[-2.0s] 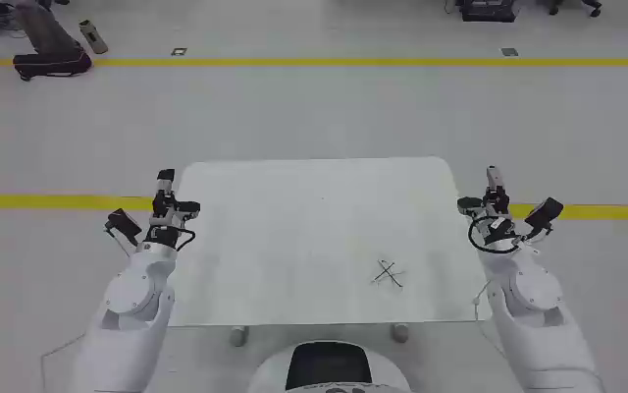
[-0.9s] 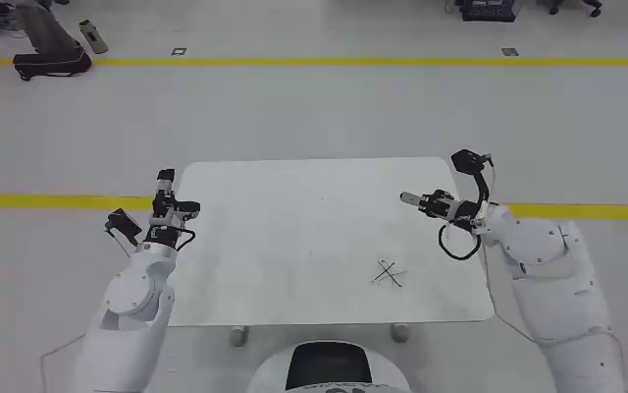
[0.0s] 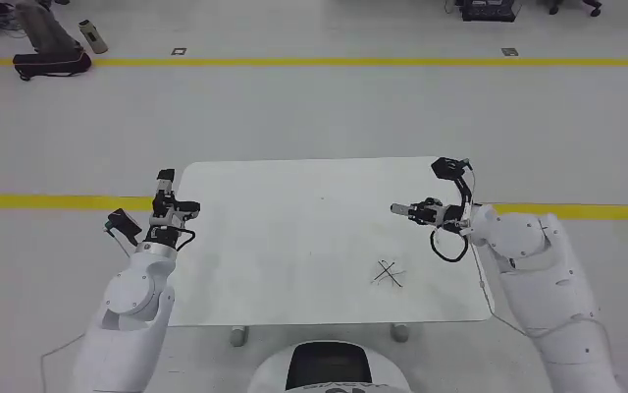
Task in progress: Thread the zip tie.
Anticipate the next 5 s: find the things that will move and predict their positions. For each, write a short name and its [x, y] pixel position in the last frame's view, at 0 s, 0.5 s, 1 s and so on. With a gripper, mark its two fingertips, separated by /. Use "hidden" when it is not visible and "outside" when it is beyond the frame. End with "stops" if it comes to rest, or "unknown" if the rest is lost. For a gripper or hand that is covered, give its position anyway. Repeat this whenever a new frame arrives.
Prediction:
robot's right gripper: [389, 208]/[425, 209] [367, 245]/[411, 239] [363, 244]/[410, 238] [374, 247]/[423, 249] [376, 243]/[427, 247] [378, 250]/[429, 259] [371, 255]/[423, 266] [370, 270]/[420, 262] [369, 275]/[418, 265] [371, 276]/[419, 264] [375, 274]/[420, 262]

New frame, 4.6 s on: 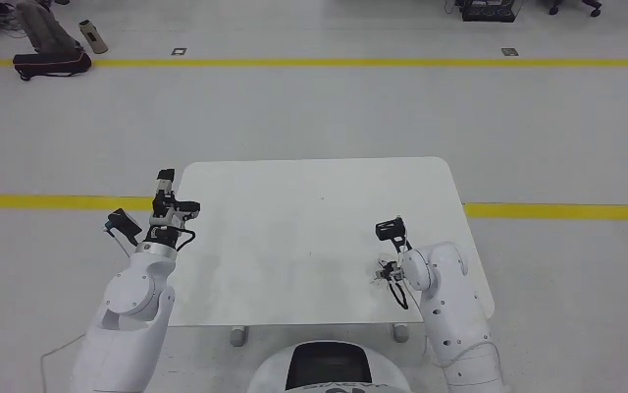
robot's right gripper: [373, 276]/[421, 263] [378, 274]/[418, 263] [385, 273]/[408, 267] [386, 276]/[408, 270] [388, 276]/[402, 273] [384, 274]/[400, 271] [383, 273]/[400, 270] [383, 273]/[399, 270] [391, 269]/[391, 269] [393, 268]/[393, 268] [394, 265]/[395, 265]

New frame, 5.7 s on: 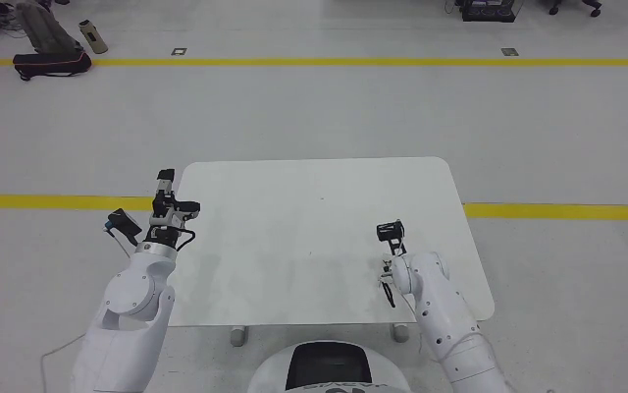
black zip tie: [387, 271] [387, 271] [386, 271] [388, 264] [390, 257] [391, 251] [382, 231] [375, 219] [373, 211] [370, 203] [368, 195]
robot's left gripper: [190, 205]/[167, 170] [190, 205]/[167, 170] [190, 205]/[167, 170] [190, 205]/[167, 170] [190, 205]/[167, 170] [190, 205]/[167, 170] [190, 205]/[167, 170] [190, 205]/[167, 170] [190, 205]/[167, 170] [193, 201]/[174, 169] [202, 186]/[232, 188]
robot's right gripper: [389, 268]/[401, 266] [390, 270]/[400, 268] [393, 270]/[398, 269] [395, 270]/[396, 270] [398, 265]/[399, 265] [389, 248]/[390, 248] [380, 227]/[380, 227] [373, 216]/[373, 216] [373, 206]/[373, 206] [374, 196]/[374, 196] [366, 193]/[366, 193]

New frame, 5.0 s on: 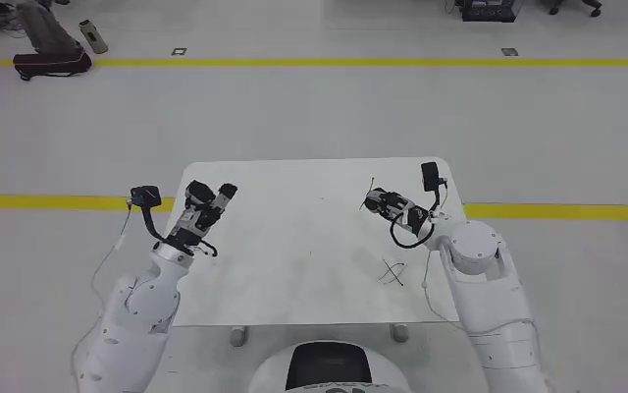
black zip tie: [368, 195] [359, 194] [351, 192] [343, 191] [333, 189] [325, 187] stops
robot's left gripper: [202, 186]/[232, 188] [231, 177]/[278, 207] [244, 177]/[290, 223] [264, 168]/[303, 222] [271, 167]/[308, 222] [283, 156]/[314, 213] [284, 154]/[315, 211] [302, 171]/[316, 201] [311, 182]/[318, 199] [313, 189]/[314, 193] [314, 193]/[314, 194]
robot's right gripper: [366, 193]/[366, 193] [358, 189]/[358, 189] [354, 191]/[354, 192] [339, 189]/[339, 189] [334, 190]/[334, 190] [323, 184]/[323, 184] [322, 182]/[322, 182] [324, 181]/[325, 181] [322, 183]/[322, 183] stops

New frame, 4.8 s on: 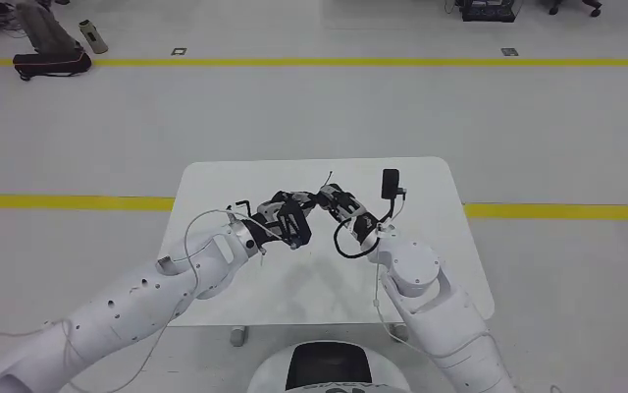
black zip tie: [322, 188] [319, 191] [312, 188] [300, 185] [292, 186] [295, 193] [300, 200] [300, 205] [308, 202] [316, 207] [317, 211]
robot's left gripper: [314, 191]/[315, 194] [314, 195]/[315, 195] [310, 189]/[310, 190] [300, 183]/[300, 184] [296, 192]/[296, 193] [288, 188]/[288, 189] [295, 194]/[296, 195] [298, 201]/[298, 201] [301, 197]/[301, 197] [303, 202]/[303, 202] [304, 206]/[304, 205]
robot's right gripper: [321, 186]/[321, 186] [321, 186]/[321, 187] [330, 171]/[335, 200] [340, 171]/[344, 201] [362, 190]/[355, 209] [365, 199]/[355, 215] [385, 214]/[365, 226] [388, 216]/[365, 228] [402, 214]/[366, 231] [398, 217]/[363, 234] [395, 214]/[359, 233]

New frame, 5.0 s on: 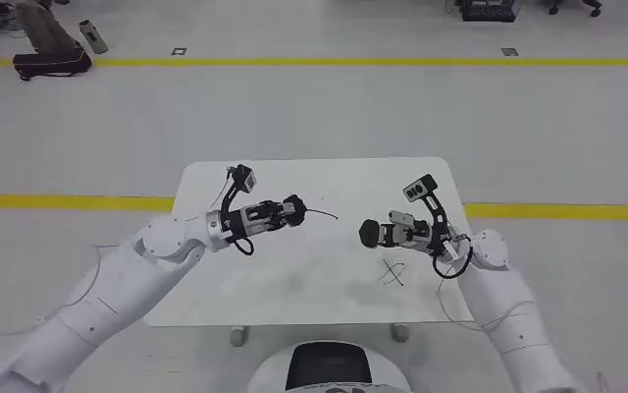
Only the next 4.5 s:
black zip tie: [317, 211] [320, 210] [323, 208] [326, 207] [327, 208] [328, 209] stops
robot's right gripper: [395, 214]/[359, 233] [388, 214]/[349, 235] [370, 214]/[343, 226] [362, 212]/[342, 221] [353, 213]/[343, 218] [348, 215]/[346, 216] [347, 215]/[346, 216] [351, 214]/[343, 218] [348, 216]/[347, 216] [349, 217]/[348, 217]

